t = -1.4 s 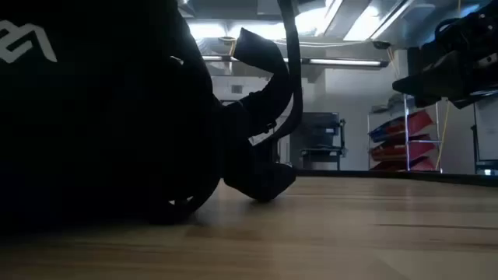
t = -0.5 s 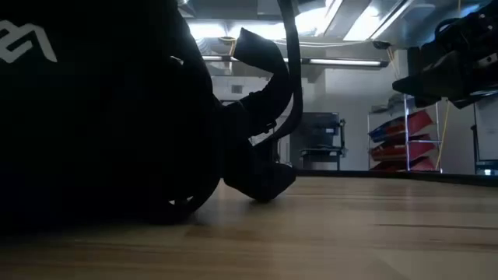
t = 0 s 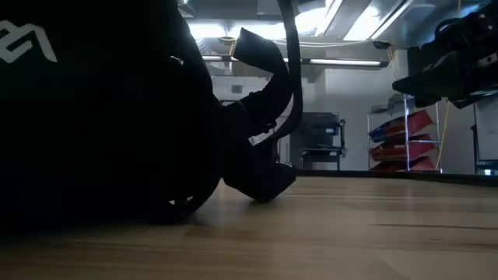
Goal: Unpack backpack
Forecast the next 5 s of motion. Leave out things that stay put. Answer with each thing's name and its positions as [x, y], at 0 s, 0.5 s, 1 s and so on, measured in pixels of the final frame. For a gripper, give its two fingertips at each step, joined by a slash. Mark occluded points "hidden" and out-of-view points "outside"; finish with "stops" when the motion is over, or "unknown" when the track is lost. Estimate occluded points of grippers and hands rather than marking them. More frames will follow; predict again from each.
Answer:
robot's right gripper: [393, 88]/[393, 88] [392, 86]/[392, 86] [394, 86]/[394, 86] [392, 88]/[392, 88] [392, 88]/[392, 88] [391, 89]/[391, 89] [388, 89]/[388, 89] [379, 65]/[373, 80] [348, 63]/[337, 82] [310, 83]/[292, 99] [290, 114]/[263, 114]

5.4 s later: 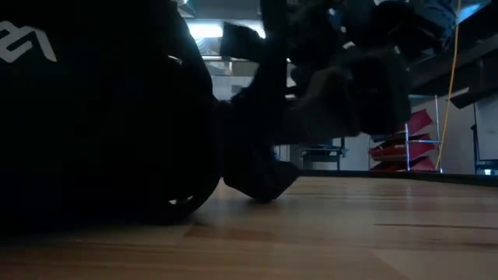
black backpack: [113, 109] [111, 107] [110, 103] [109, 100] [113, 97] [128, 109] [136, 114] [163, 123] [196, 133] [222, 138] [222, 138]
robot's left gripper: [120, 51]/[120, 51] [119, 61]/[119, 61] stops
robot's right gripper: [256, 138]/[229, 136] [245, 93]/[213, 104] [235, 91]/[217, 98] [222, 70]/[222, 70] [252, 48]/[251, 48] [298, 90]/[297, 91] [327, 105]/[327, 105] [365, 120]/[365, 120] [417, 107]/[417, 107] [442, 103]/[442, 103] [425, 112]/[427, 109]

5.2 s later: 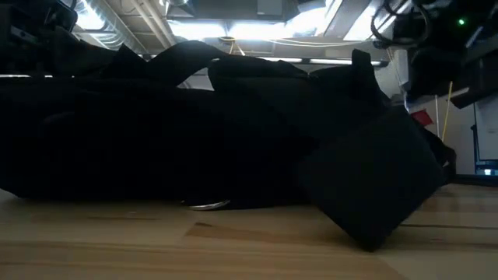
black backpack: [222, 138] [222, 138] [222, 138] [222, 138] [223, 139] [233, 139] [252, 137] [281, 131] [303, 129] [307, 132] [277, 137]
robot's right gripper: [406, 98]/[411, 89] [320, 16]/[314, 37] [402, 32]/[377, 61] [440, 125]/[438, 128] [415, 153]/[422, 156] [412, 149]/[412, 149] [391, 80]/[391, 80] [369, 4]/[369, 4] outside [371, 10]/[371, 10] [376, 51]/[376, 51]

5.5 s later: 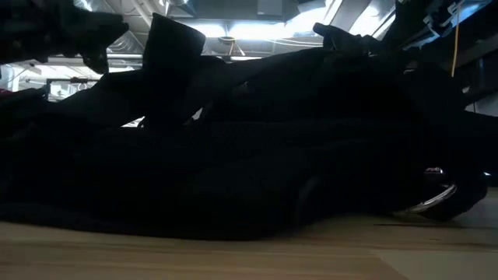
black backpack: [249, 142] [249, 142] [249, 142] [249, 142] [250, 143] [251, 144] [251, 132] [250, 124] [250, 122] [249, 119] [245, 128]
robot's left gripper: [128, 29]/[123, 23] [143, 15]/outside [143, 39]/[95, 32] [74, 113]/outside [98, 134]/[65, 153] [70, 145]/[61, 151] [75, 94]/[70, 97] [83, 102]/[82, 103] [71, 88]/[68, 88] [48, 94]/[42, 93] [57, 121]/[51, 121]
robot's right gripper: [377, 54]/[377, 54] [377, 55]/[377, 55] [378, 56]/[378, 56] [379, 56]/[379, 56] [379, 56]/[379, 56] [391, 66]/[391, 66] [420, 80]/[420, 80] [475, 86]/[475, 86] outside outside [496, 90]/[496, 90]

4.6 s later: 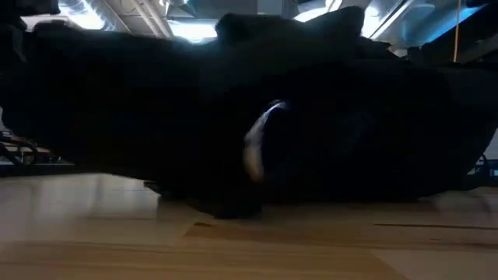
black backpack: [249, 118] [244, 130] [239, 142] [235, 149] [232, 152] stops
robot's left gripper: [48, 100]/[42, 100] [65, 117]/[60, 117] [78, 110]/[62, 111] [89, 97]/[67, 104] [88, 60]/[58, 51] [137, 64]/[110, 72] [196, 60]/[174, 64] [266, 32]/[249, 14] [302, 77]/[307, 82] [283, 86]/[291, 101] [285, 86]/[286, 90]
robot's right gripper: outside [486, 109]/[486, 109] [444, 124]/[443, 124] [420, 106]/[414, 108] [409, 69]/[401, 80] [398, 31]/[381, 50] [392, 20]/[373, 38] stops

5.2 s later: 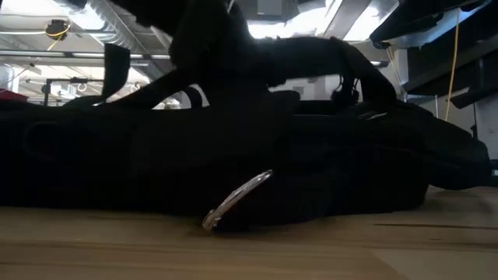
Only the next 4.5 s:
black backpack: [230, 152] [228, 154] [224, 157] [217, 156] [216, 156] [219, 159] stops
robot's left gripper: [284, 67]/[284, 68] [274, 53]/[275, 54] [258, 92]/[259, 93] [249, 142]/[250, 143] [247, 170]/[248, 171] [249, 167]/[254, 169] [247, 85]/[251, 78] [184, 69]/[173, 62] [150, 80]/[139, 71] [147, 99]/[140, 93]

